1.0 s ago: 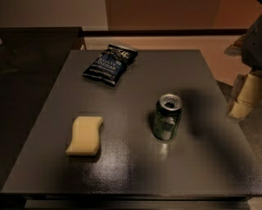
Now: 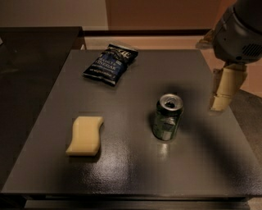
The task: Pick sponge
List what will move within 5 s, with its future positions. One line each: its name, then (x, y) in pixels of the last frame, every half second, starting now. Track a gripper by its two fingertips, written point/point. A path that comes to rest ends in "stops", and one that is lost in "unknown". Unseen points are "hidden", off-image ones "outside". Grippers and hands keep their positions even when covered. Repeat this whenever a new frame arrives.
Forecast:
robot gripper: (197, 46)/(214, 114) (167, 46)/(197, 112) (137, 46)/(180, 111) (111, 53)/(165, 112) (96, 71)/(155, 119) (80, 89)/(145, 125) (71, 102)/(137, 130) (65, 112)/(131, 136) (59, 121)/(125, 140) (62, 128)/(118, 143) (73, 135)/(105, 142)

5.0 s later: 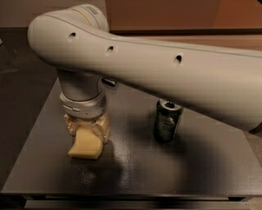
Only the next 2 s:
yellow sponge: (87, 139) (85, 133) (84, 120) (85, 96) (89, 78)
robot gripper: (73, 135)/(105, 142) (72, 128)/(101, 137) (74, 113)/(101, 124) (76, 88)/(102, 102) (81, 66)/(105, 85)

